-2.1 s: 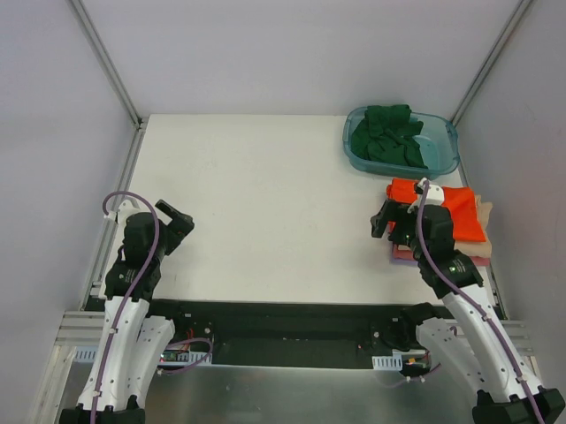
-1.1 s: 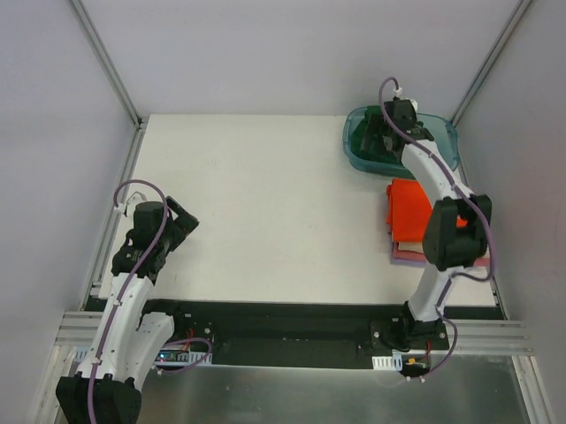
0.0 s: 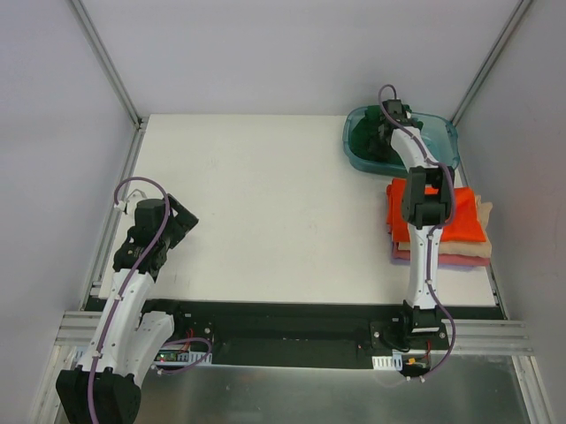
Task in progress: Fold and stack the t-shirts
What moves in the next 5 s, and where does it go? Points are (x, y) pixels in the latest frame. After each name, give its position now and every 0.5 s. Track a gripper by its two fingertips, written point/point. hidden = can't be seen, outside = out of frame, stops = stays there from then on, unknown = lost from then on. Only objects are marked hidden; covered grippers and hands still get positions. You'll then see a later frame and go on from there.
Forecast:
dark green t-shirt: (385, 138) (374, 137) (326, 135) (281, 186) (288, 221) (288, 221) (288, 221) (288, 221) (288, 220) stops
robot's left gripper: (169, 238)/(192, 216) (172, 236)/(196, 216) (183, 234)/(205, 216) (175, 238)/(197, 219) (196, 253)/(217, 235) (229, 275)/(250, 263) (246, 273)/(259, 269) (253, 273)/(260, 271) (248, 266)/(249, 265) (238, 256)/(239, 256) (235, 253)/(236, 252)
robot's right gripper: (375, 156)/(379, 158) (379, 140)/(379, 140) (335, 86)/(335, 86) (296, 144)/(296, 144) (315, 185)/(346, 184) (341, 234)/(369, 239) (333, 236)/(360, 241) (332, 237)/(359, 242) (304, 251)/(332, 246) (303, 255)/(320, 251) (318, 250)/(318, 250)

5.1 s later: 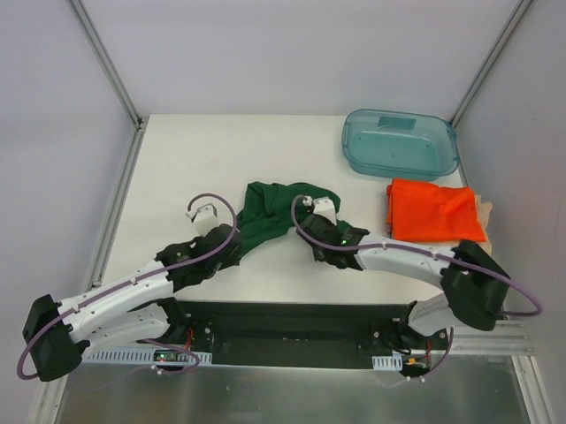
dark green t-shirt: (286, 216) (279, 209) (266, 214) (276, 197) (263, 82) (260, 191) (259, 210) (259, 210) (254, 213) (245, 218) (237, 223)
robot's left gripper: (233, 250)/(234, 250) (182, 187)/(183, 187) (97, 167)/(98, 166) (129, 98)/(130, 97) (101, 10)/(103, 10) (136, 182)/(137, 181) (132, 244)/(159, 218) (194, 227)/(221, 211) (187, 258)/(214, 243) (169, 232)/(194, 217) (174, 245)/(199, 226)
robot's right gripper: (322, 247)/(322, 247) (379, 185)/(379, 185) (441, 151)/(441, 151) (402, 94)/(402, 94) (418, 6)/(418, 6) (389, 171)/(389, 171) (365, 229)/(396, 232) (323, 238)/(352, 235) (300, 246)/(327, 240) (250, 290)/(273, 274) (267, 222)/(291, 215)

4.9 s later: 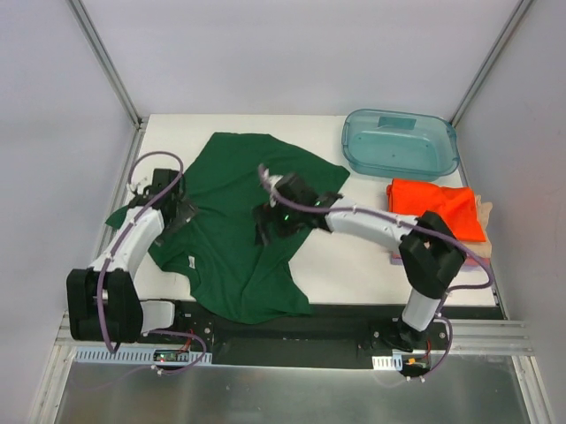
dark green t-shirt: (237, 223) (237, 223) (255, 229) (259, 231) (259, 231) (258, 231) (257, 231) (257, 231) (251, 235) (244, 239) (242, 239)
robot's left gripper: (166, 238)/(191, 218) (186, 253)/(211, 234) (190, 214)/(214, 198) (178, 205)/(204, 189) (194, 225)/(220, 212) (177, 231)/(203, 217) (171, 230)/(198, 216) (173, 232)/(200, 218) (176, 231)/(203, 217) (174, 236)/(199, 219) (179, 233)/(204, 216)
robot's right gripper: (256, 243)/(279, 233) (281, 195)/(305, 193) (297, 262)/(324, 260) (305, 209)/(334, 208) (319, 210)/(346, 208) (321, 190)/(347, 184) (326, 191)/(350, 184) (337, 189)/(337, 189) (299, 200)/(299, 200) (266, 237)/(287, 218) (277, 222)/(295, 207)

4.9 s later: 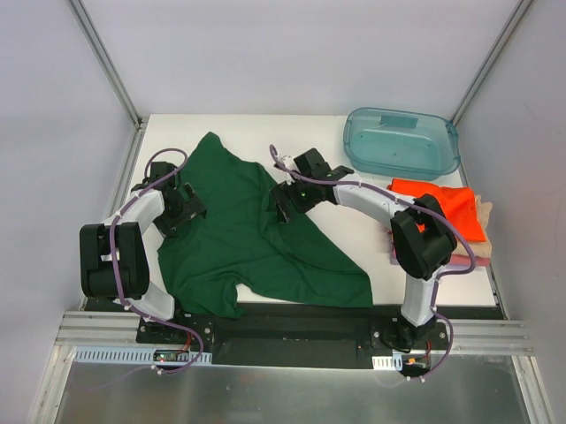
dark green t-shirt: (242, 239) (242, 239) (243, 239) (249, 235) (256, 231) (256, 231) (256, 231) (254, 218) (245, 207) stops
robot's left gripper: (178, 233)/(203, 216) (179, 234)/(204, 218) (179, 236)/(204, 220) (179, 235)/(204, 219) (179, 235)/(204, 219) (179, 212)/(204, 195) (181, 206)/(204, 191) (175, 187)/(198, 174) (178, 163)/(200, 150) (158, 178)/(184, 159) (170, 252)/(192, 229)
robot's right gripper: (279, 220)/(298, 207) (274, 223)/(279, 204) (278, 215)/(278, 215) (333, 168)/(335, 166) (333, 170)/(355, 151) (308, 193)/(335, 189) (312, 191)/(337, 192) (309, 174)/(333, 175) (307, 166)/(331, 165) (292, 188)/(317, 179) (297, 237)/(324, 229)

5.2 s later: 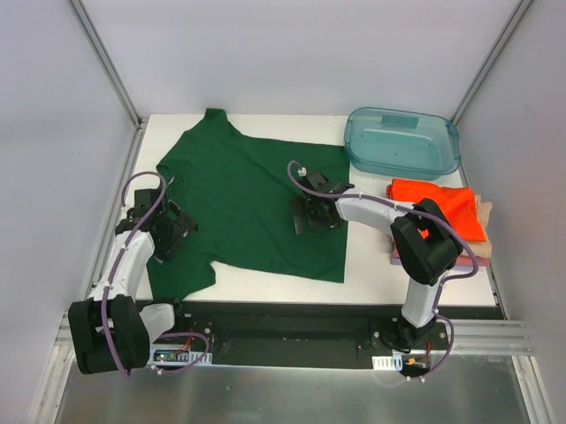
robot's left gripper: (174, 253)/(195, 229) (167, 281)/(183, 252) (175, 298)/(181, 280) (176, 298)/(178, 291) (176, 290)/(178, 286) (179, 276)/(180, 275) (179, 273)/(179, 272) (178, 272)/(178, 271) (170, 270)/(170, 269) (171, 249)/(172, 248) (171, 211)/(172, 211)
robot's right gripper: (301, 232)/(328, 227) (304, 229)/(331, 225) (310, 223)/(337, 219) (324, 221)/(353, 221) (330, 240)/(360, 239) (327, 265)/(354, 259) (333, 281)/(349, 276) (342, 278)/(342, 278) (339, 296)/(339, 296) (340, 281)/(340, 281) (339, 252)/(339, 252)

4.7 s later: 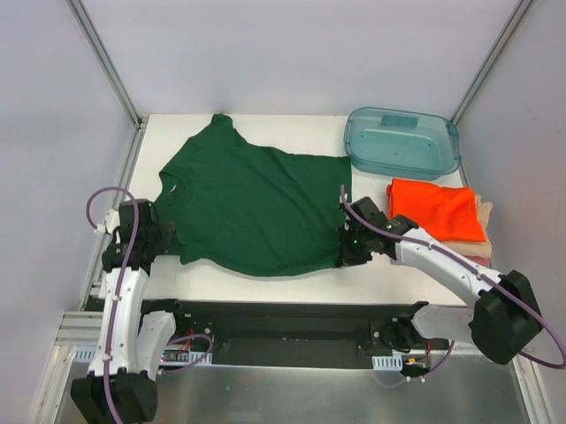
dark green t-shirt: (248, 205) (247, 196) (249, 191) (249, 191) (249, 191) (250, 200) (254, 229) stops
robot's left gripper: (172, 231)/(172, 230) (175, 194)/(175, 193) (191, 168)/(191, 168) (186, 168)/(208, 151) (182, 192)/(204, 174) (179, 223)/(199, 202) (177, 268)/(195, 242) (196, 253)/(217, 231) (211, 215)/(232, 195) (196, 231)/(220, 212) (198, 246)/(221, 227)
robot's right gripper: (339, 265)/(339, 265) (340, 241)/(340, 241) (343, 230)/(343, 230) (340, 217)/(366, 220) (307, 235)/(332, 234) (310, 244)/(335, 243) (325, 265)/(349, 262) (324, 260)/(349, 257) (332, 252)/(358, 251) stops

